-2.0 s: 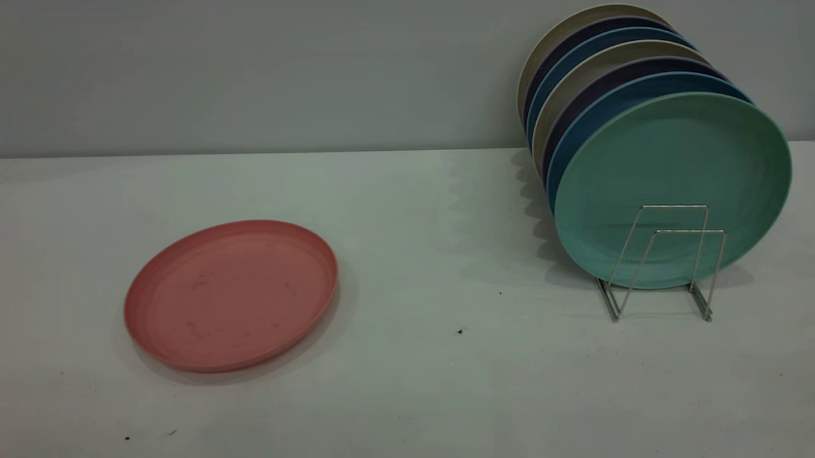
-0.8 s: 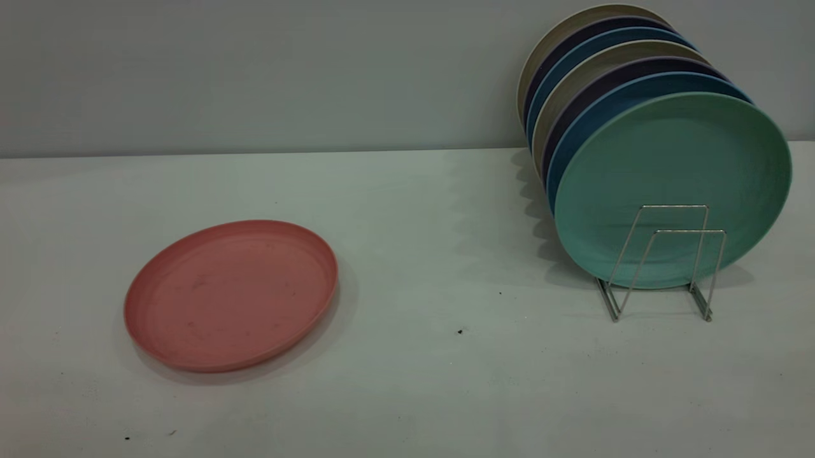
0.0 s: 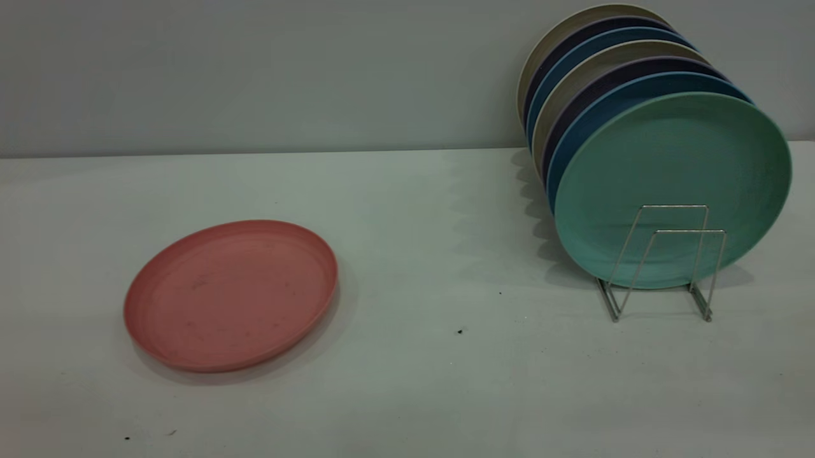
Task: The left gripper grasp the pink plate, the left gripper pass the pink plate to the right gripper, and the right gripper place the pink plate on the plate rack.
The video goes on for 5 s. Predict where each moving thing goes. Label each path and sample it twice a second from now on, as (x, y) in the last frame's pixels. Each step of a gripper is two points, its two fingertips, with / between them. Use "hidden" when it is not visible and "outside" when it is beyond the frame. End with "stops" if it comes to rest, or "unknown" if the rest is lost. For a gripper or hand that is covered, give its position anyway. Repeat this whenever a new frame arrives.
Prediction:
pink plate: (230, 295) (230, 295) (230, 295) (230, 295) (230, 295) (230, 295) (240, 293) (246, 284) (266, 243) (325, 206) (410, 206)
robot's left gripper: outside outside (36, 255)/(95, 238) (54, 298)/(105, 274) (93, 320)/(136, 292) (112, 334)/(150, 305) (148, 344)/(174, 319) (160, 333)/(161, 332) (166, 268)/(166, 267) (229, 223)/(229, 222) (304, 221)/(305, 220)
robot's right gripper: outside outside (769, 96)/(804, 93) (752, 100)/(786, 98) (747, 87)/(781, 85) (750, 83)/(785, 81) (750, 82)/(785, 80) (746, 84)/(781, 82) (686, 118)/(718, 128) (600, 147)/(624, 162) (566, 175)/(590, 189)

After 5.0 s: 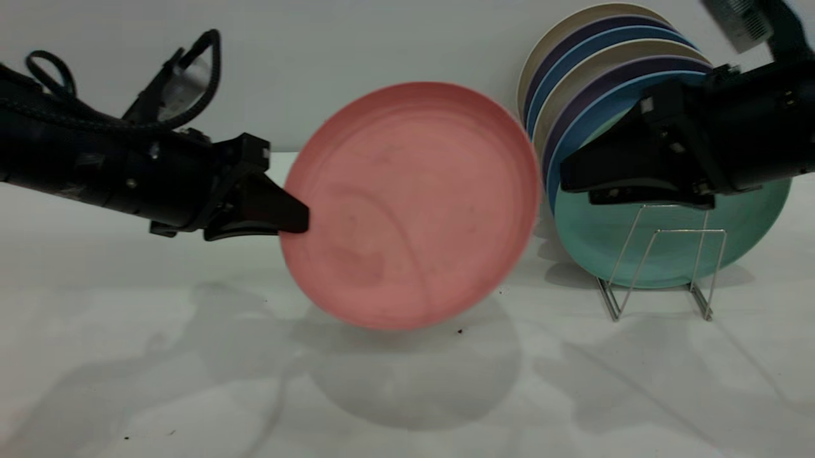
pink plate: (410, 206) (468, 215) (488, 204) (500, 220) (513, 236) (574, 250) (698, 261) (730, 135) (731, 104) (721, 116) (710, 128)
robot's left gripper: (304, 221)/(305, 220) (350, 228)/(351, 228) (366, 220)/(367, 219) (373, 212)/(380, 206) (332, 207)/(363, 175) (193, 248)/(228, 225) (175, 254)/(212, 233) (169, 252)/(207, 232) stops
robot's right gripper: (566, 175)/(590, 189) (557, 185)/(581, 198) (563, 189)/(574, 196) (574, 196)/(580, 199) (570, 196)/(575, 199) (628, 220)/(632, 217) (758, 179)/(757, 171) (789, 58)/(790, 49) (784, 21)/(784, 13) (756, 30)/(755, 22) (745, 56)/(744, 48)

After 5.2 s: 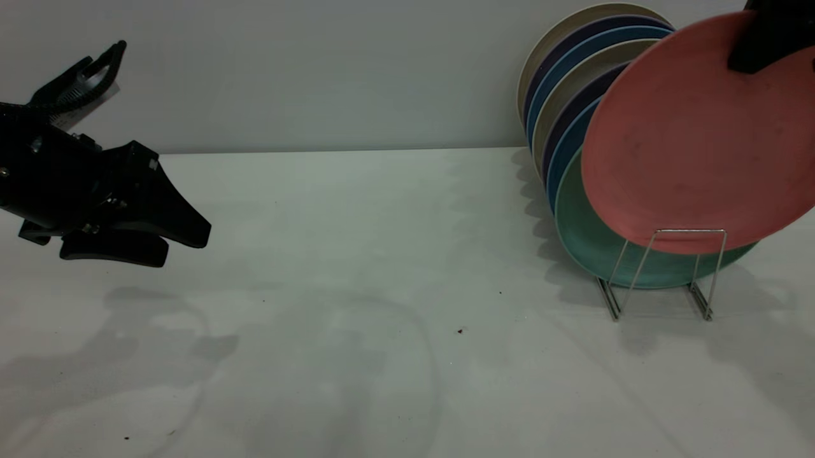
pink plate: (707, 132) (701, 165) (690, 211) stops
robot's left gripper: (164, 251)/(204, 232) (164, 251)/(203, 232) (155, 250)/(197, 230) (81, 272)/(133, 260) outside outside outside outside outside outside outside
robot's right gripper: (739, 66)/(738, 58) (726, 92)/(725, 78) (715, 122)/(714, 98) (744, 87)/(773, 84) outside outside outside outside outside outside outside

